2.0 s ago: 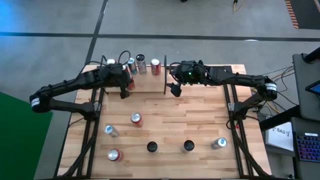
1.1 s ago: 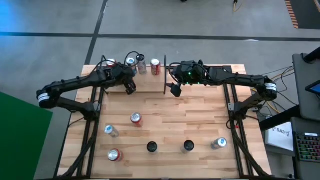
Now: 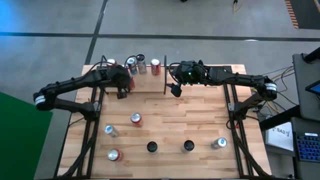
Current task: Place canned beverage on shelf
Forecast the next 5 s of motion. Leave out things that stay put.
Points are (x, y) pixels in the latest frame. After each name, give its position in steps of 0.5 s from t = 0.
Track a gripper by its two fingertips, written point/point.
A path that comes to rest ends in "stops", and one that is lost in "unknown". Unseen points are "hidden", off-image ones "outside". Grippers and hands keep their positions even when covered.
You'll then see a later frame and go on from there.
robot's left gripper: (127, 83)/(127, 83) (129, 80)/(129, 80) (126, 76)/(126, 76) (123, 74)/(123, 74) (125, 77)/(125, 77) (127, 76)/(127, 76) (137, 78)/(137, 78) (135, 77)/(135, 77) (131, 76)/(131, 76) (129, 78)/(129, 78) (119, 86)/(119, 86)

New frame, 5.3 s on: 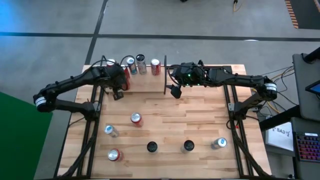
robot's left gripper: (121, 87)/(121, 87) (120, 83)/(120, 83) (120, 84)/(120, 84) (131, 85)/(131, 85) (136, 91)/(136, 91) (138, 91)/(138, 91) (142, 98)/(142, 98) (143, 112)/(143, 112) (144, 119)/(144, 119) (143, 123)/(143, 123) (143, 124)/(143, 124)
robot's right gripper: (166, 86)/(169, 76) (166, 86)/(169, 76) (165, 88)/(169, 78) (165, 95)/(168, 85) (174, 114)/(178, 107) (206, 129)/(216, 124) (216, 137)/(226, 131) (222, 144)/(233, 138) (219, 146)/(229, 140) (215, 147)/(225, 141) (214, 147)/(223, 142)

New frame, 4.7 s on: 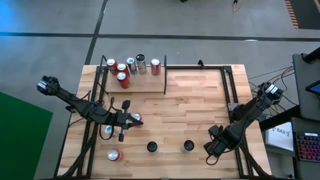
slim silver and blue can: hidden hidden hidden (207, 128) (193, 115) (174, 100) (161, 90) (156, 90) stops
robot's left gripper: (143, 123)/(143, 123) (143, 124)/(143, 124) (143, 124)/(143, 124) (143, 124)/(143, 124) (144, 123)/(144, 123) (144, 119)/(144, 119) (144, 105)/(145, 107) (146, 90)/(150, 100) (151, 85)/(155, 94) (154, 86)/(157, 95) (154, 87)/(157, 94)
robot's right gripper: (214, 149)/(223, 143) (214, 147)/(223, 143) (216, 146)/(222, 143) (212, 133)/(218, 130) (189, 113)/(194, 107) (169, 99)/(172, 92) (162, 93)/(165, 86) (156, 94)/(159, 87) stops

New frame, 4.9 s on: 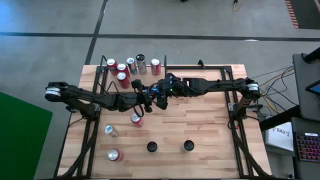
slim silver and blue can: (154, 91) (154, 91) (157, 93) (153, 95) (141, 94) (141, 92) (141, 90) (143, 84) (142, 80) (139, 78) (136, 76)
robot's left gripper: (154, 87)/(157, 94) (154, 87)/(157, 95) (154, 88)/(157, 96) (152, 91)/(155, 99) (143, 90)/(146, 98) (142, 87)/(146, 95) (141, 85)/(146, 93) (140, 84)/(146, 94) (129, 77)/(136, 87) (114, 70)/(121, 79) (109, 68)/(117, 77)
robot's right gripper: (154, 95)/(157, 86) (154, 95)/(158, 84) (154, 93)/(158, 81) (155, 94)/(157, 80) (152, 99)/(152, 84) (141, 96)/(144, 83) (136, 92)/(139, 83) (139, 87)/(141, 80) (142, 75)/(145, 69) (139, 75)/(142, 70) (133, 75)/(135, 70)

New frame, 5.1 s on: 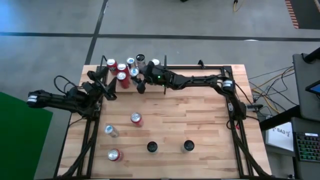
slim silver and blue can: (135, 76) (135, 78) (135, 79) (136, 78) (138, 79) (138, 79) (139, 80) (139, 80) stops
robot's right gripper: (132, 76)/(135, 71) (131, 78)/(134, 73) (132, 79)/(136, 74) (134, 78)/(138, 73) (135, 79)/(139, 74) (135, 79)/(139, 75) (135, 79)/(139, 75) (136, 80)/(140, 75) (136, 81)/(141, 74) (137, 78)/(142, 71) (144, 80)/(147, 74)

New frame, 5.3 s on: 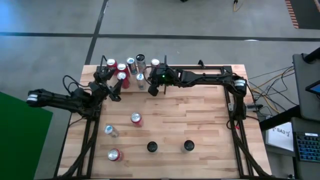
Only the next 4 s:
robot's left gripper: (115, 70)/(123, 79) (118, 71)/(125, 79) (122, 73)/(129, 81) (129, 75)/(136, 84) (135, 75)/(138, 81) (140, 76)/(140, 76) (140, 75)/(140, 75) (136, 73)/(136, 73) (136, 71)/(136, 71)
robot's right gripper: (148, 79)/(148, 79) (147, 80)/(148, 80) (145, 78)/(145, 78) (147, 76)/(147, 76) (157, 73)/(157, 73) (161, 76)/(161, 76) stops

